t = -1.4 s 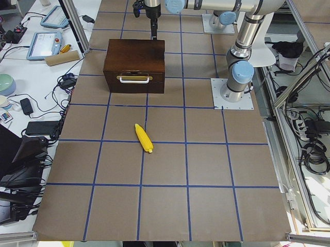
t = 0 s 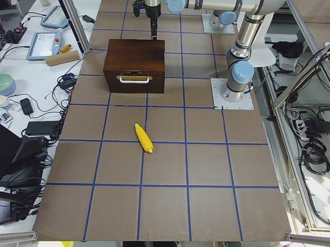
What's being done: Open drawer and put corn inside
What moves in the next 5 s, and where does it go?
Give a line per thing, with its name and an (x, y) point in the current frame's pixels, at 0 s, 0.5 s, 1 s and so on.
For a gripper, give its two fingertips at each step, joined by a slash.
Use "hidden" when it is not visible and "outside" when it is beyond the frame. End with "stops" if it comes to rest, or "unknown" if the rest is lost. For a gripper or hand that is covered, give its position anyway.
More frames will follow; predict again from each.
robot's left gripper: (155, 40)/(155, 29) (154, 44)/(154, 33) (152, 56)/(151, 44) (151, 76)/(151, 63) (149, 94)/(150, 80) (143, 109)/(144, 95) (138, 105)/(139, 91) (135, 98)/(135, 83) stops

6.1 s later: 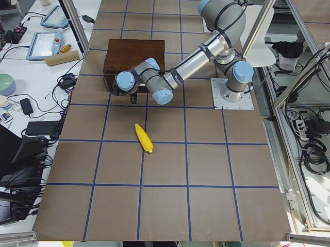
wooden drawer with white handle: (135, 74) (134, 77) (134, 81) (134, 84) (134, 87) stops
robot's left gripper: (136, 99)/(136, 85) (136, 103)/(136, 88) (138, 108)/(137, 93) (138, 112)/(137, 97) (139, 115)/(138, 100) (139, 116)/(138, 101) (138, 114)/(137, 99) (141, 116)/(140, 101) (140, 130)/(141, 115) (139, 138)/(141, 124) (141, 142)/(143, 128)

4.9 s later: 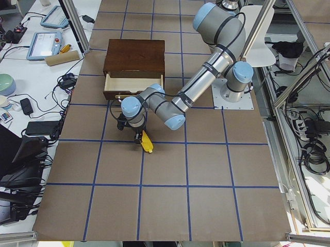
yellow corn cob: (144, 138) (145, 139) (145, 141) (145, 141) (145, 140) (145, 139) (144, 136) (142, 123) (136, 96) (133, 83) (132, 77)
robot's left gripper: (141, 141)/(143, 127) (141, 145)/(143, 131) (141, 148)/(143, 134) (141, 148)/(143, 135) (142, 143)/(142, 140) (142, 142)/(142, 141) (141, 141)/(141, 140) (139, 127)/(139, 127) (133, 101)/(133, 100) (129, 81)/(129, 81) (129, 81)/(129, 77)

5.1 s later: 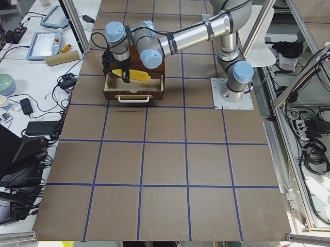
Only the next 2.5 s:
yellow corn cob: (132, 75) (131, 81) (130, 87) (130, 90) stops
robot's left gripper: (129, 82)/(129, 76) (128, 84)/(129, 71) (134, 72)/(135, 59) (144, 51)/(145, 39) (150, 41)/(151, 30) (151, 39)/(152, 29)

